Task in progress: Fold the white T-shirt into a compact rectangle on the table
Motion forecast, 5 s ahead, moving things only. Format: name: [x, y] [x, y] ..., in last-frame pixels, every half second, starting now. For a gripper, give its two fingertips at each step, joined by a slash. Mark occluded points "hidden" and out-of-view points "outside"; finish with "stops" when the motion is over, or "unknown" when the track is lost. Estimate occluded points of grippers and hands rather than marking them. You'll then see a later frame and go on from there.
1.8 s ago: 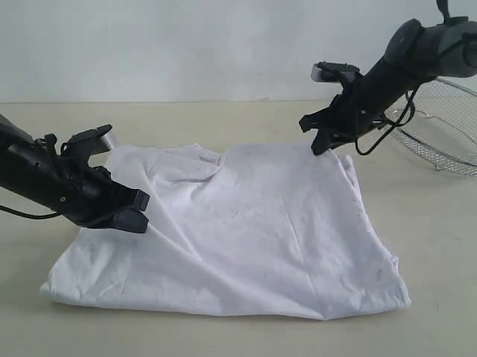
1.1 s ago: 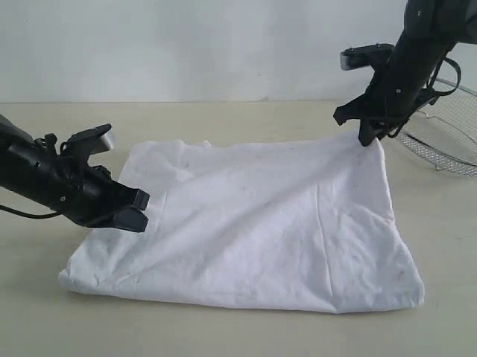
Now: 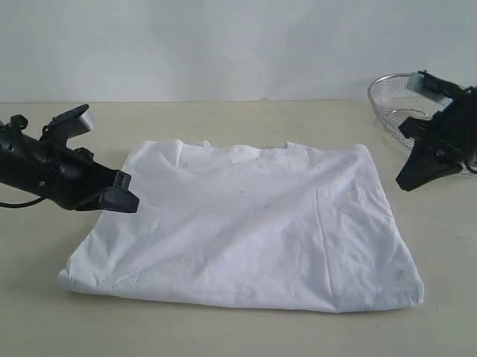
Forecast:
white T-shirt: [249, 229] [244, 229] [238, 229] [249, 235] [282, 241] [288, 237] [261, 240] [233, 243] [212, 245] [215, 242] [218, 240]
robot's left gripper: [136, 206]/[138, 206] [144, 216]/[146, 216] [144, 216]/[146, 216] [153, 222]/[155, 222] [177, 236]/[180, 235] [186, 251]/[188, 251] [188, 252]/[190, 252] [190, 250]/[192, 250] stops
robot's right gripper: [399, 187]/[399, 187] [360, 203]/[398, 219] [313, 222]/[337, 232] [345, 242]/[348, 243] [374, 238]/[377, 239] [358, 194]/[360, 193] [248, 190]/[251, 190] [203, 220]/[206, 219] [189, 204]/[191, 204] [234, 214]/[236, 213] [205, 235]/[247, 217]

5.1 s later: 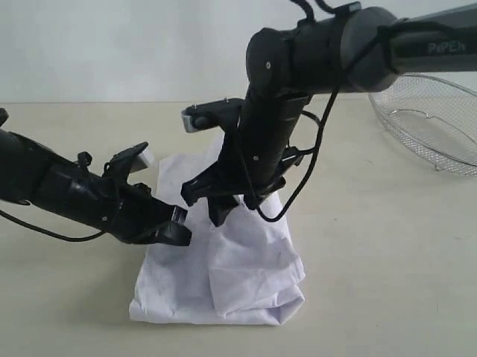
robot's left gripper: [189, 241]/[192, 241] [192, 214]/[194, 214] [200, 218]/[202, 218] [174, 208]/[176, 208] [145, 205]/[147, 206] [110, 216]/[113, 217] [100, 198]/[103, 198] [66, 210]/[69, 210] [92, 203]/[95, 203] [168, 193]/[170, 193] [154, 196]/[181, 189]
robot's right gripper: [209, 225]/[244, 212] [329, 148]/[332, 146] [355, 248]/[355, 248] [307, 260]/[307, 260] [285, 283]/[285, 283] [261, 254]/[261, 254] [199, 280]/[199, 280] [141, 294]/[141, 294] [288, 157]/[288, 157] [276, 193]/[276, 193] [276, 210]/[277, 210]

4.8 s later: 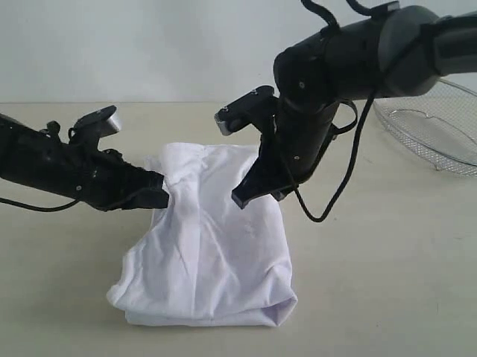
white T-shirt: [209, 241] [209, 241] [208, 242] [206, 243] [202, 244] stops
robot's left gripper: [158, 202]/[170, 201] [163, 211]/[185, 205] [171, 215]/[174, 215] [163, 215]/[166, 215] [154, 222]/[156, 222] [148, 220]/[153, 220] [130, 223]/[144, 221] [125, 224]/[127, 223] [126, 168]/[143, 161] [190, 165]/[192, 164] [184, 167]/[186, 166]
robot's right gripper: [275, 195]/[275, 195] [279, 213]/[279, 213] [268, 209]/[269, 209] [266, 221]/[266, 221] [265, 226]/[265, 226] [264, 226]/[264, 226] [264, 226]/[264, 226] [264, 226]/[264, 226] [267, 216]/[267, 216] [256, 264]/[256, 264] [265, 174]/[265, 174]

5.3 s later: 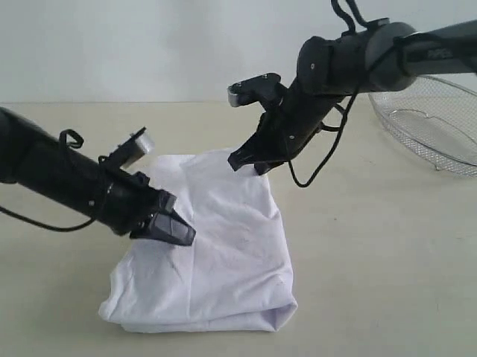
white T-shirt: [203, 245] [203, 245] [203, 244] [203, 244] [203, 244] [201, 219] [205, 167] [216, 141] stops
robot's left gripper: [192, 233]/[194, 233] [175, 304]/[177, 304] [176, 221]/[178, 221] [138, 197]/[141, 197] [131, 194]/[134, 194] [112, 200]/[114, 200] [109, 203]/[112, 203] [114, 206]/[116, 206] [114, 206]/[116, 206] [116, 186]/[119, 186] [148, 182]/[151, 181]
robot's right gripper: [258, 171]/[258, 171] [266, 161]/[266, 161] [298, 118]/[298, 118] [269, 167]/[287, 176] [233, 184]/[255, 193] [217, 164]/[218, 164] [225, 118]/[226, 118] [243, 99]/[244, 99] [230, 74]/[256, 83] [326, 50]/[326, 50] [248, 100]/[248, 100]

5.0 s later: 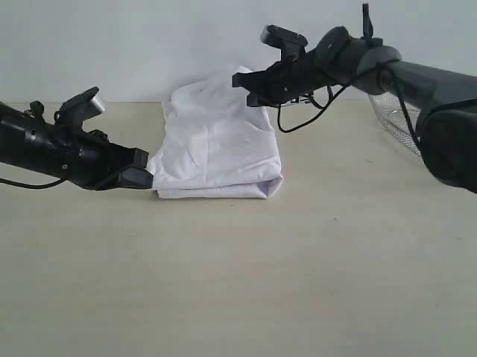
white T-shirt: [216, 140] [217, 145] [218, 147] [218, 147] [218, 147] [218, 147] [208, 148] [191, 148] [172, 149] [140, 149] [122, 149]
robot's left gripper: [150, 182]/[152, 181] [164, 157]/[167, 157] [172, 149]/[174, 149] [138, 100]/[141, 101] [170, 109]/[172, 109] [199, 112]/[201, 112] [195, 137]/[197, 137] [172, 142]/[174, 142] [147, 143]/[149, 143] [119, 141]/[121, 141] [100, 141]/[102, 141]
robot's right gripper: [248, 102]/[248, 102] [249, 140]/[249, 140] [254, 132]/[254, 132] [255, 81]/[255, 81] [292, 112]/[292, 112] [330, 106]/[330, 106] stops

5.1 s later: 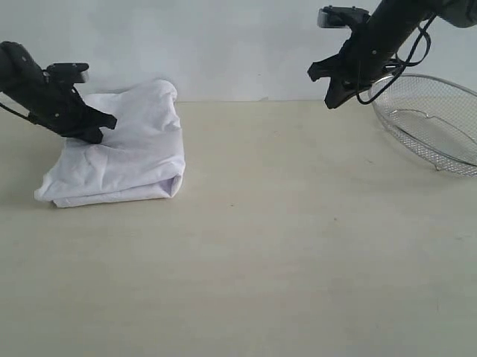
robot's left gripper: [98, 141]/[100, 141] [103, 94]/[104, 95] [91, 79]/[93, 79] [33, 166]/[36, 166] outside outside stops
robot's right gripper: [328, 106]/[328, 106] [326, 83]/[326, 83] [319, 46]/[319, 46] [325, 71]/[325, 71] [298, 164]/[298, 164] [299, 192]/[299, 192] [299, 192]/[299, 192] [445, 87]/[445, 87] outside outside outside

